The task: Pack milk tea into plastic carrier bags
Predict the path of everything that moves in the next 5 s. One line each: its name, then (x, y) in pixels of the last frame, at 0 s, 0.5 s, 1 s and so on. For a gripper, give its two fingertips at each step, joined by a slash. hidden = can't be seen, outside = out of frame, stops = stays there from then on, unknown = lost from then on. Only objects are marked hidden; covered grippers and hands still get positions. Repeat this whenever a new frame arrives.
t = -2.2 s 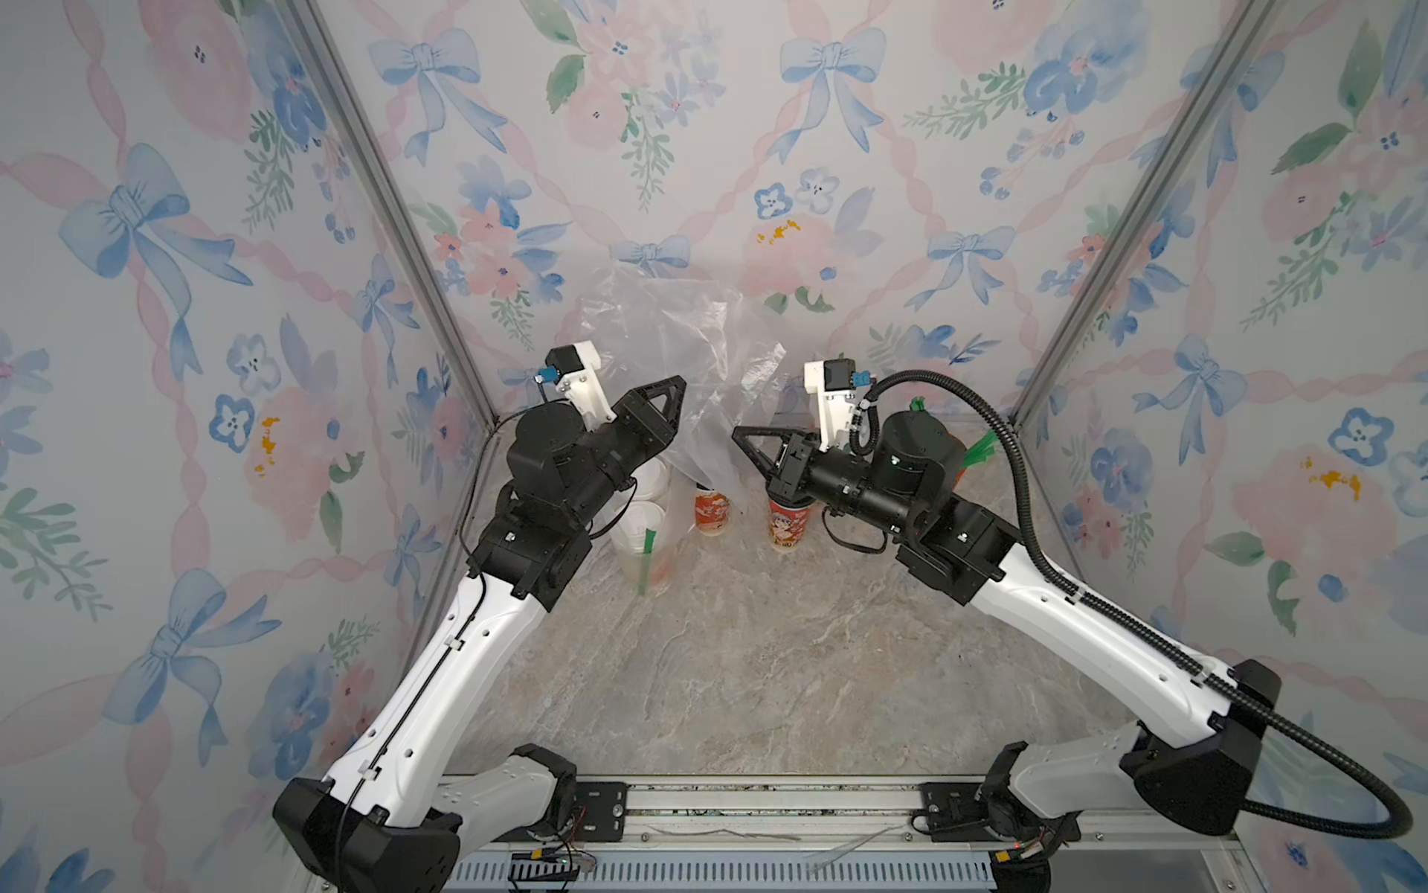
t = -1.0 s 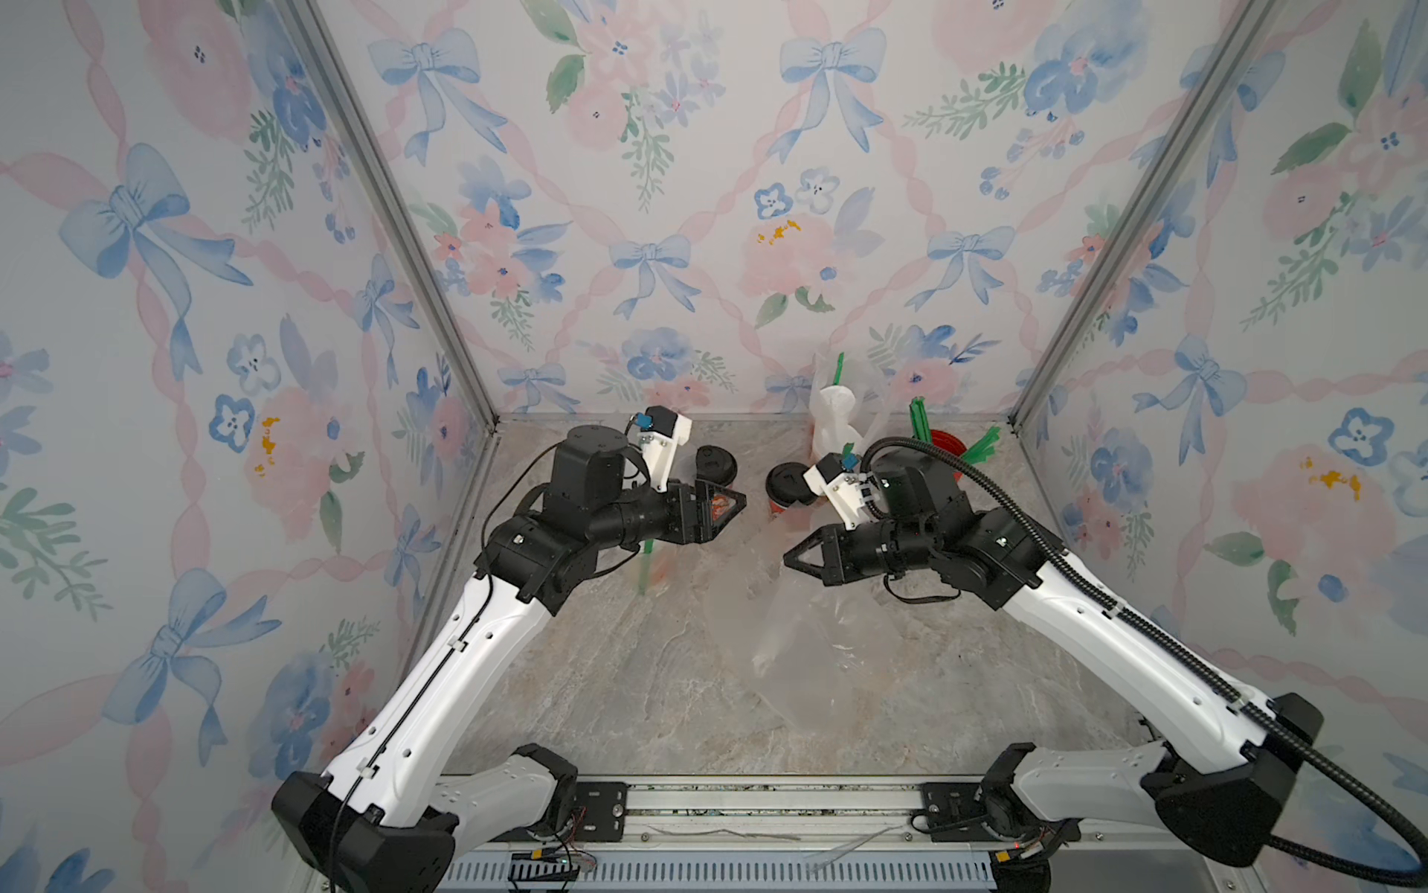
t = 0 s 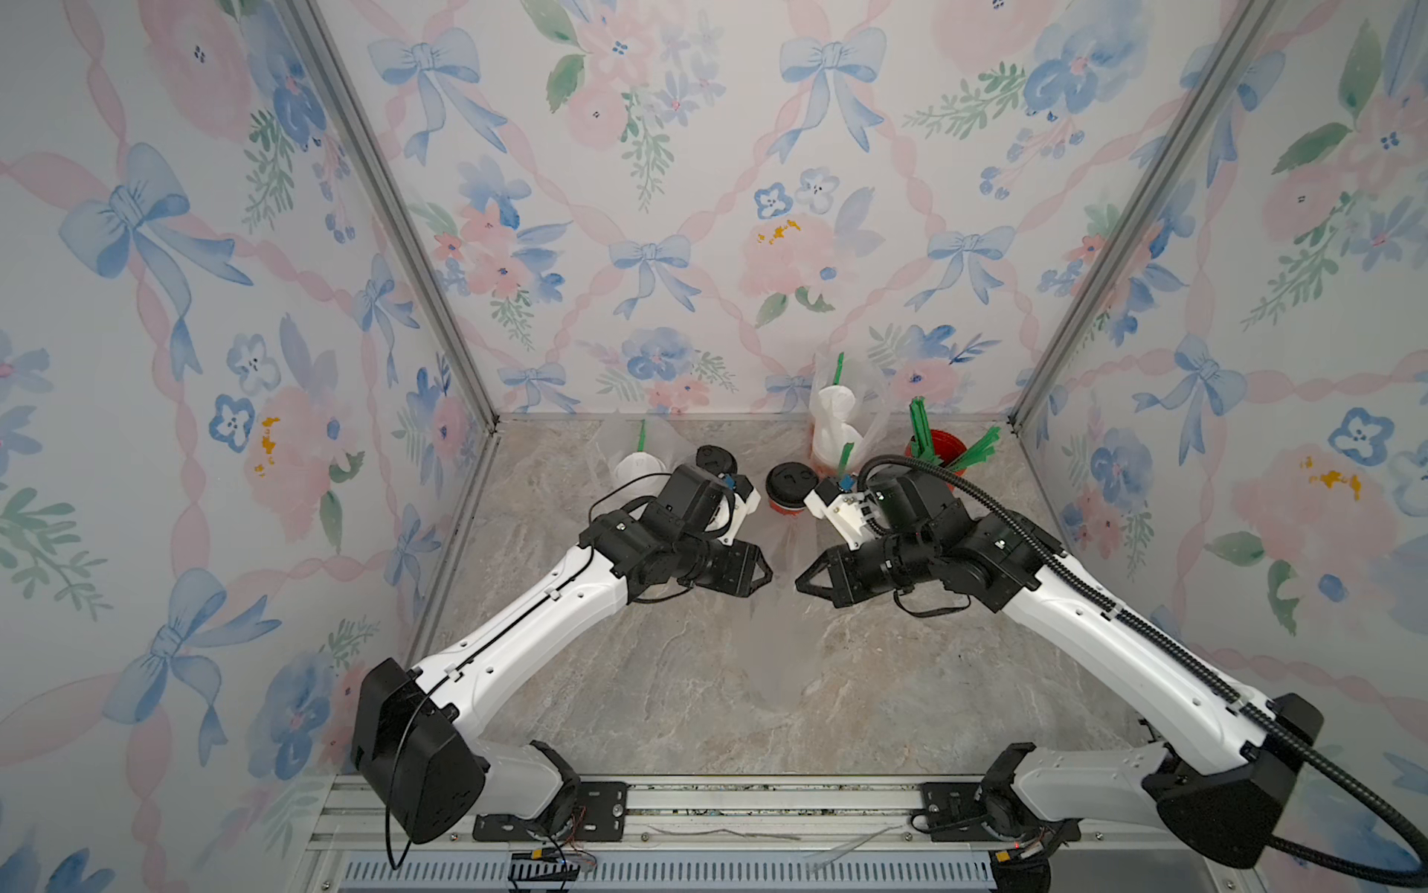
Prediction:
clear plastic carrier bag: (774, 612) (777, 603) (779, 594) (781, 585) (771, 579) (769, 575) (772, 578) (777, 597) (779, 606) (779, 583) (777, 570)
robot's left gripper: (750, 573)/(771, 577) (764, 601)/(782, 605) (767, 584)/(767, 584) (752, 582)/(752, 582) (753, 583)/(753, 583) (744, 586)/(744, 586) (721, 591)/(721, 591) (735, 592)/(752, 594) (730, 593)/(755, 595) (734, 544)/(748, 544) (740, 530)/(740, 530)
robot's right gripper: (799, 585)/(800, 585) (814, 589)/(815, 589) (839, 581)/(840, 581) (823, 580)/(838, 580) (774, 578)/(814, 578) (794, 583)/(800, 583) (812, 583)/(819, 582) (798, 583)/(827, 579) (802, 585)/(832, 582) (802, 553)/(806, 553) (815, 540)/(816, 540)

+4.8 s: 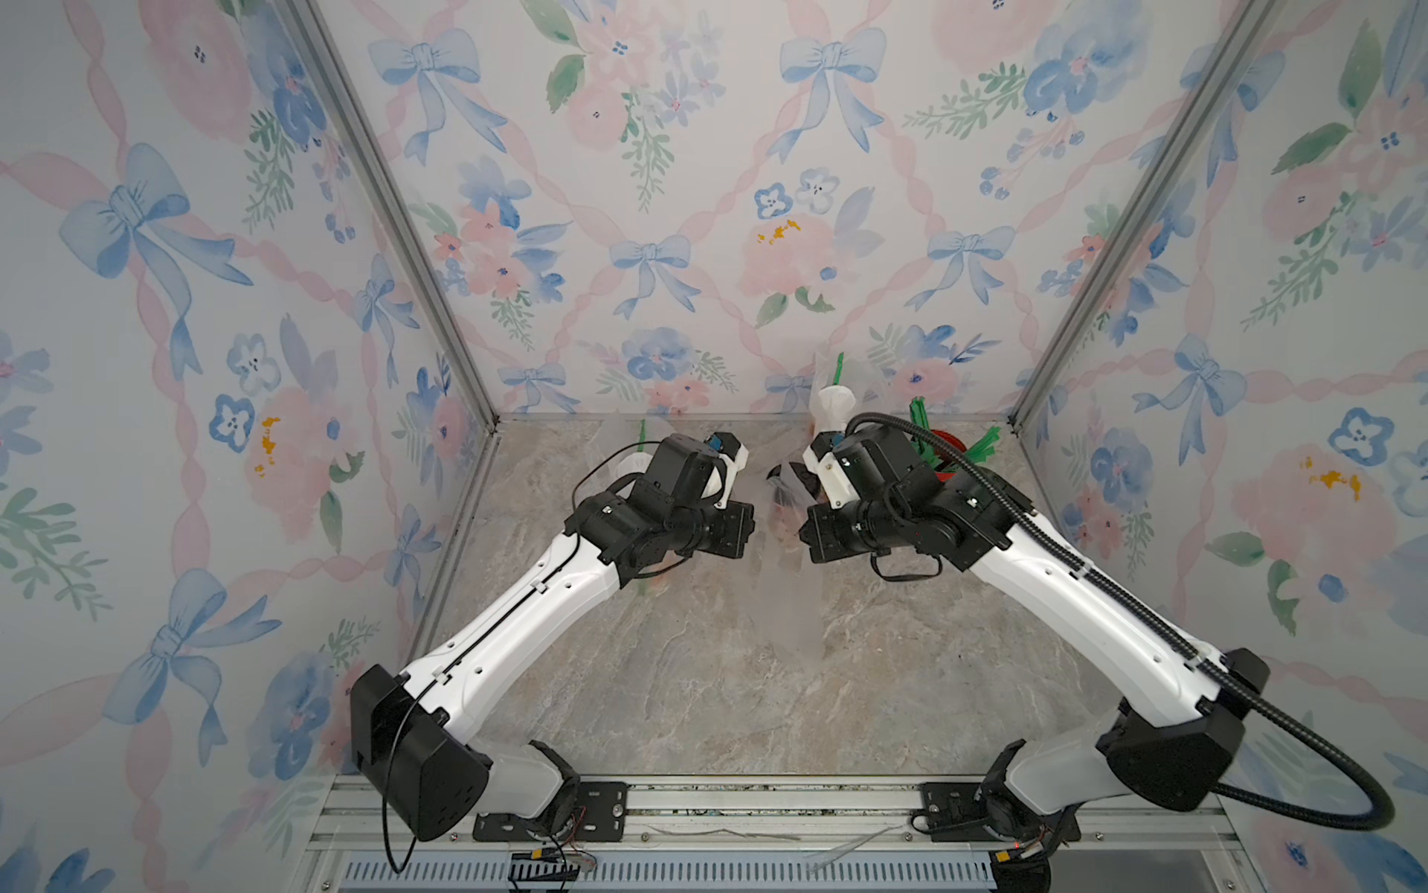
clear plastic carrier bag: (779, 569) (775, 572) (770, 574) (760, 580) (743, 597) (734, 601) (724, 604) (716, 607) stops
robot's left gripper: (753, 527)/(753, 527) (728, 555)/(728, 555) (710, 559)/(710, 559) (715, 555)/(715, 555) (702, 570)/(702, 570) (688, 562)/(695, 562) (681, 577)/(704, 577) (694, 570)/(694, 570) stops
robot's right gripper: (801, 535)/(802, 535) (812, 561)/(813, 560) (819, 575)/(820, 574) (800, 568)/(801, 567) (771, 581)/(772, 580) (771, 582)/(772, 582) (759, 573)/(783, 570) (782, 516)/(809, 514) (774, 487)/(815, 482) (773, 474)/(817, 468) (770, 474)/(814, 467)

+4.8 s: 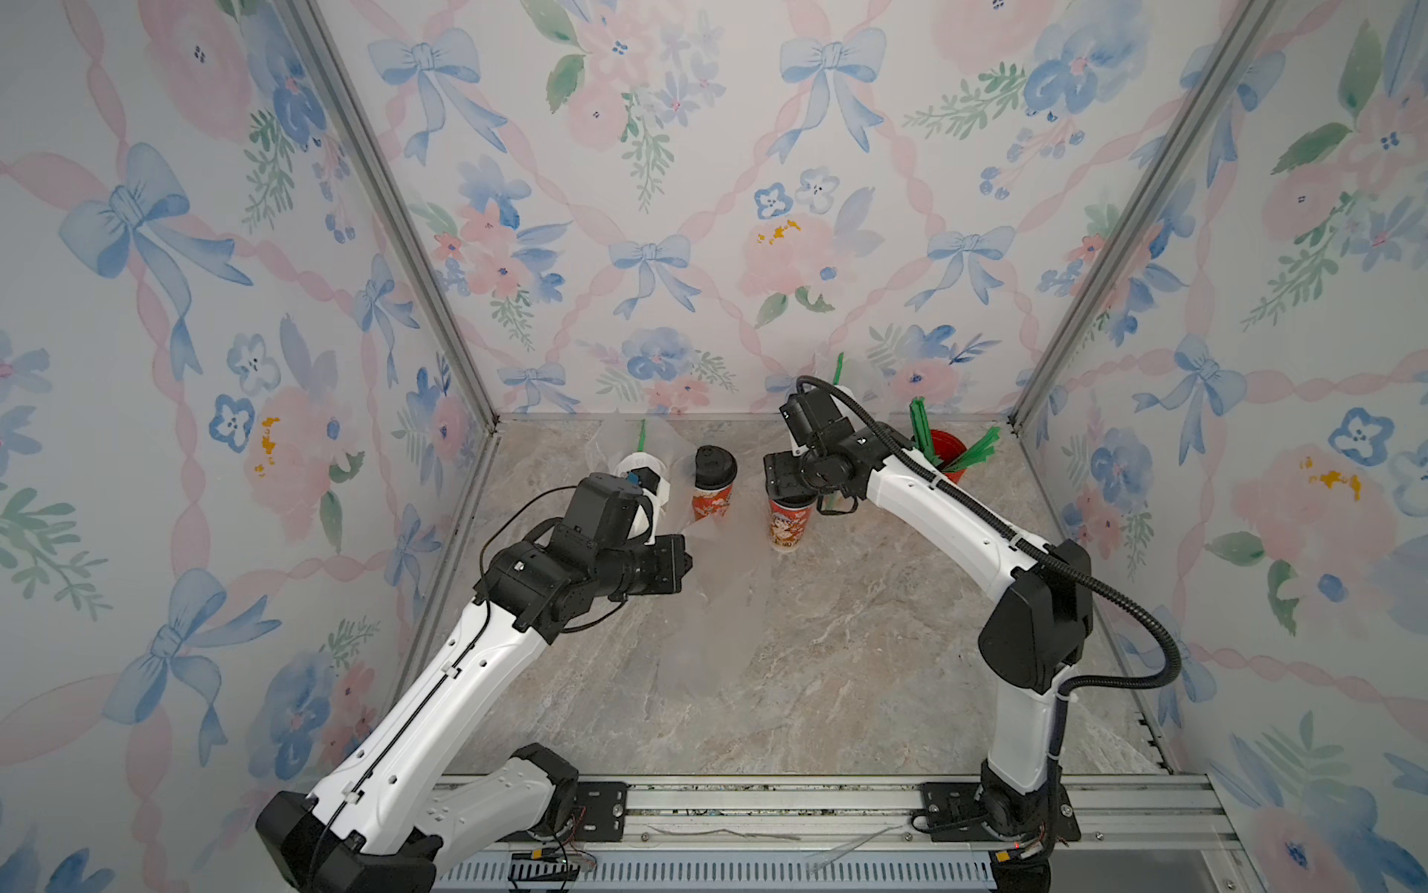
red milk tea cup with black lid: (788, 507) (788, 507) (788, 507) (788, 507) (788, 507) (788, 507) (788, 507) (788, 507) (783, 509) (801, 489) (806, 476)
robot's right gripper: (771, 477)/(816, 471) (771, 475)/(814, 468) (770, 476)/(814, 468) (771, 477)/(816, 468) (766, 478)/(811, 470) (769, 479)/(810, 472) (770, 483)/(814, 476) (770, 483)/(810, 476) (766, 482)/(807, 473) (792, 462)/(837, 453) (813, 450)/(861, 440)

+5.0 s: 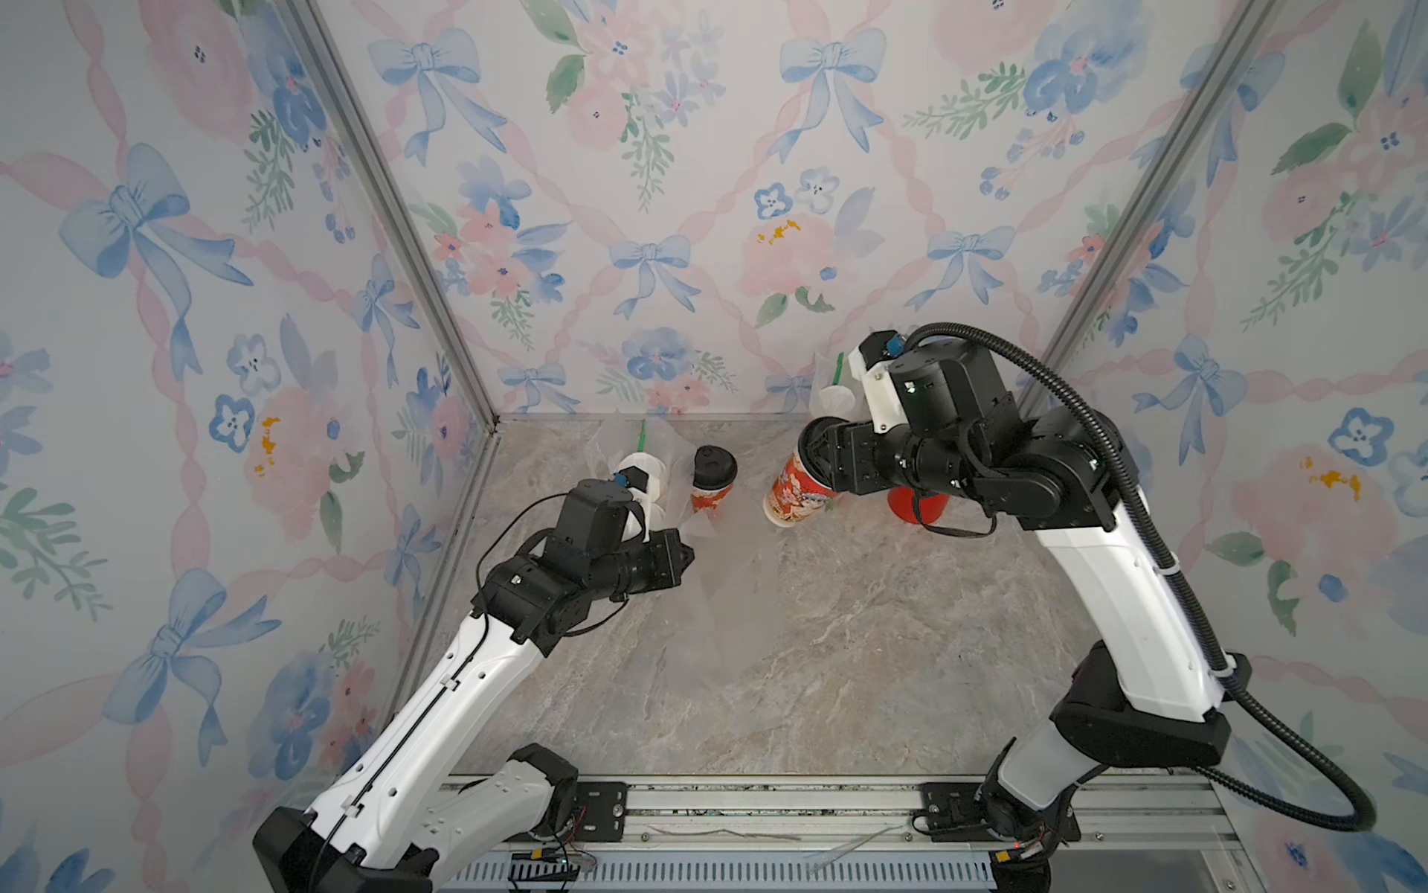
clear plastic carrier bag: (705, 601) (703, 600) (701, 599) (706, 599) (715, 600) (722, 598) (729, 595) (734, 594) stops
red milk tea cup with black lid: (806, 476) (771, 494) (737, 513) (724, 530) (727, 546) (731, 543) (737, 535) (742, 536) (748, 545) (754, 554) (754, 558)
robot's right gripper: (813, 450)/(861, 440) (791, 465)/(838, 449) (733, 486)/(778, 469) (707, 503)/(751, 486) (707, 519)/(749, 502) (743, 508)/(787, 492) (737, 504)/(781, 489) (725, 527)/(766, 512) (731, 535)/(771, 521) (735, 545)/(775, 532) (726, 527)/(774, 514)

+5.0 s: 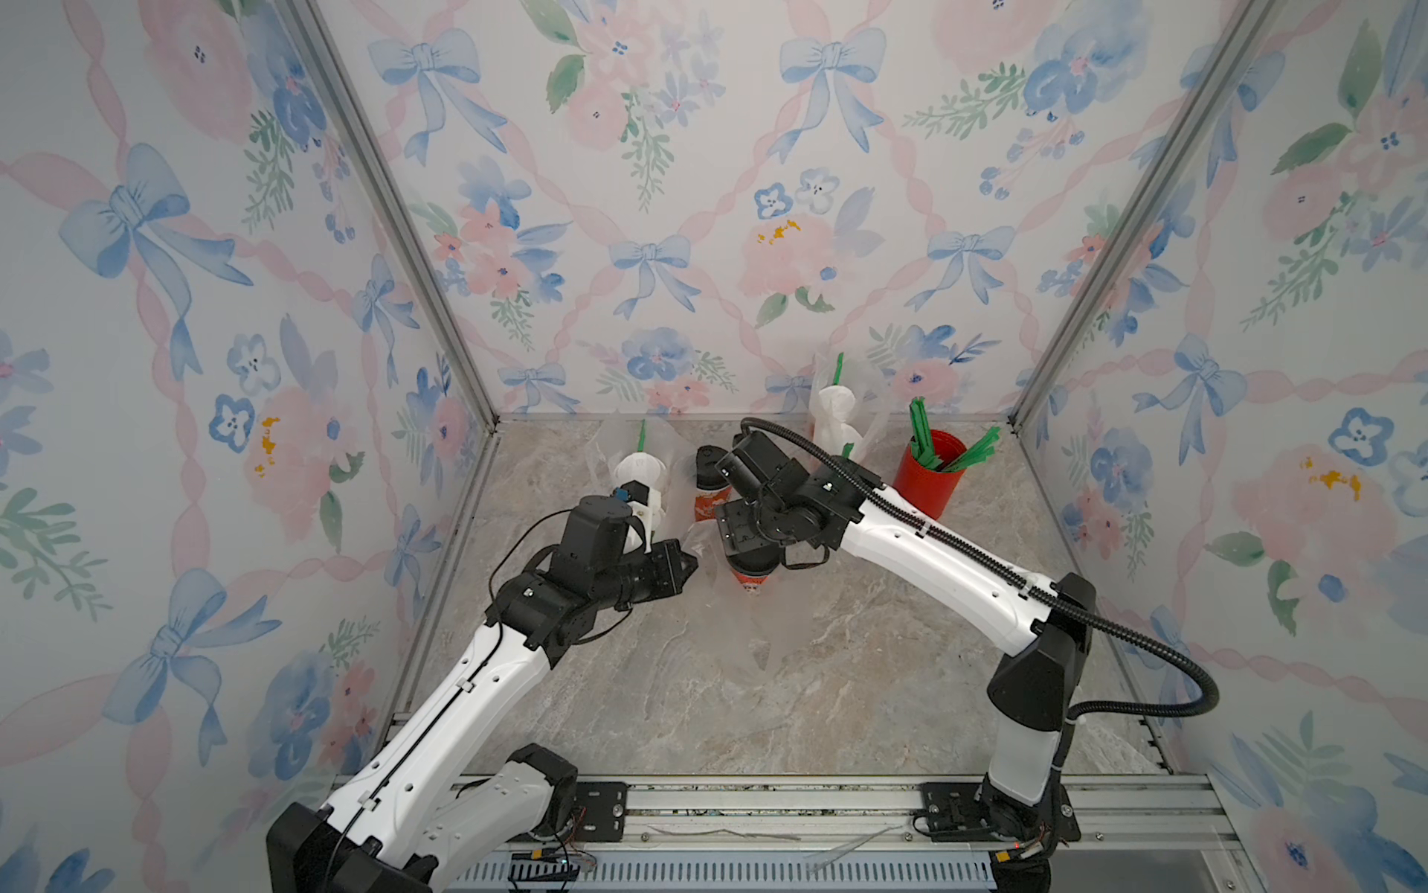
red milk tea cup with black lid: (712, 489) (712, 489) (712, 489) (712, 489) (712, 489) (712, 489) (712, 487) (727, 469) (736, 476) (744, 511) (752, 559)
robot's left gripper: (697, 563)/(697, 563) (691, 579)/(691, 579) (689, 586)/(689, 586) (689, 586)/(689, 586) (690, 585)/(690, 585) (690, 585)/(690, 585) (686, 584)/(695, 581) (685, 583)/(700, 578) (688, 585)/(704, 581) (700, 595)/(716, 592) (710, 596)/(710, 596)
robot's right gripper: (726, 527)/(774, 514) (706, 475)/(751, 461) (695, 464)/(737, 452) (682, 453)/(724, 442) (686, 460)/(729, 447) (687, 460)/(727, 448) (690, 462)/(727, 451) (707, 434)/(747, 422) (717, 437)/(763, 422) (729, 471)/(777, 451) (734, 527)/(781, 506)

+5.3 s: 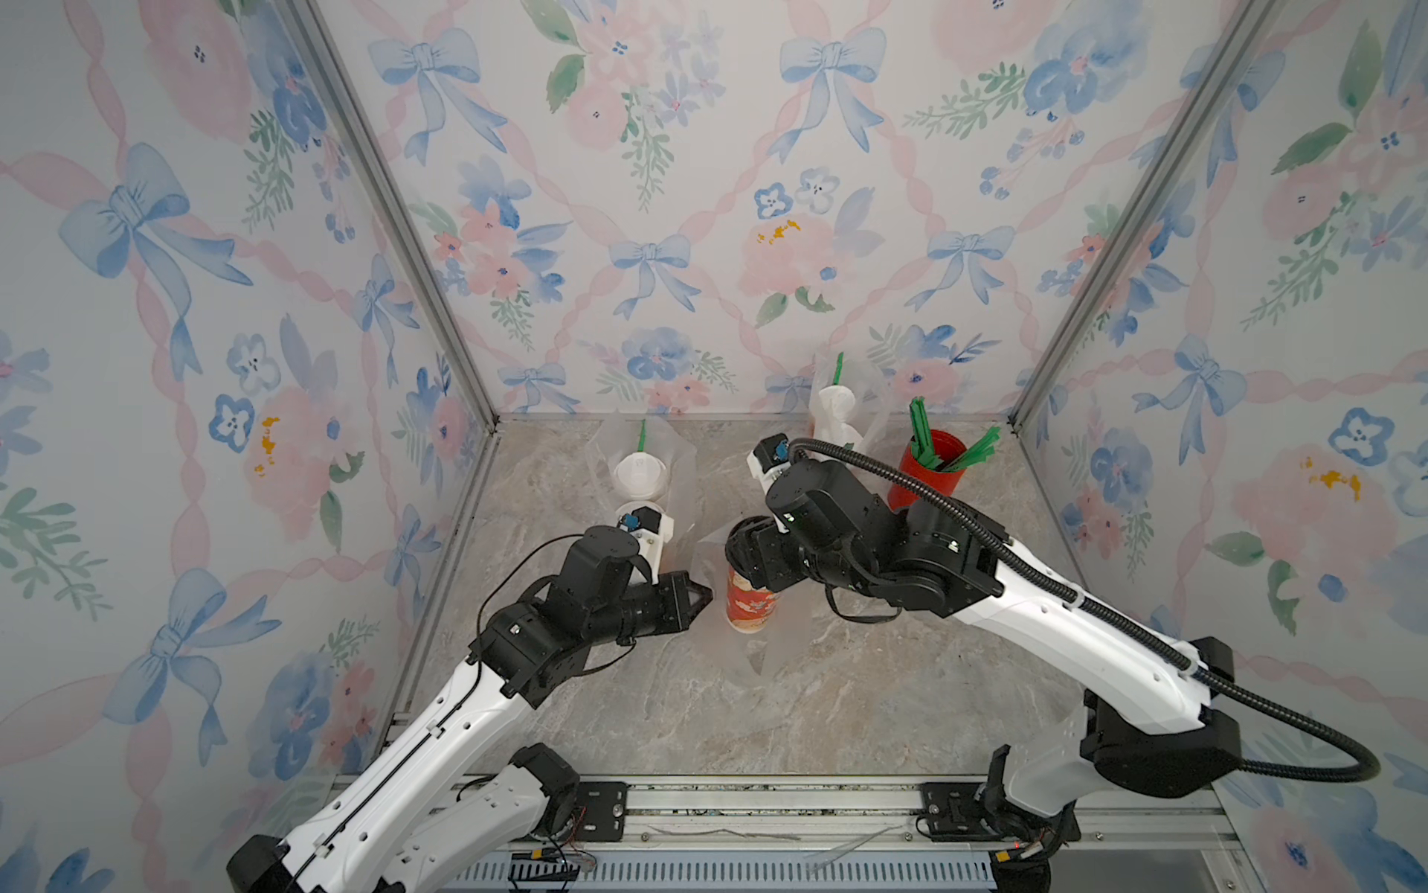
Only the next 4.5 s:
red milk tea cup with black lid: (752, 578) (749, 600) (746, 614) stops
robot's left gripper: (711, 595)/(711, 595) (712, 589)/(712, 589) (711, 583)/(711, 583) (703, 583)/(713, 581) (682, 563)/(708, 559) (683, 531)/(713, 530) (696, 508)/(702, 508) stops
robot's right gripper: (733, 543)/(779, 523) (726, 573)/(769, 554) (725, 595)/(765, 577) (721, 603)/(771, 579) (759, 529)/(812, 517) (854, 476)/(901, 482) (922, 460)/(960, 468) (928, 444)/(947, 447) (966, 462)/(984, 467) (970, 456)/(984, 462)

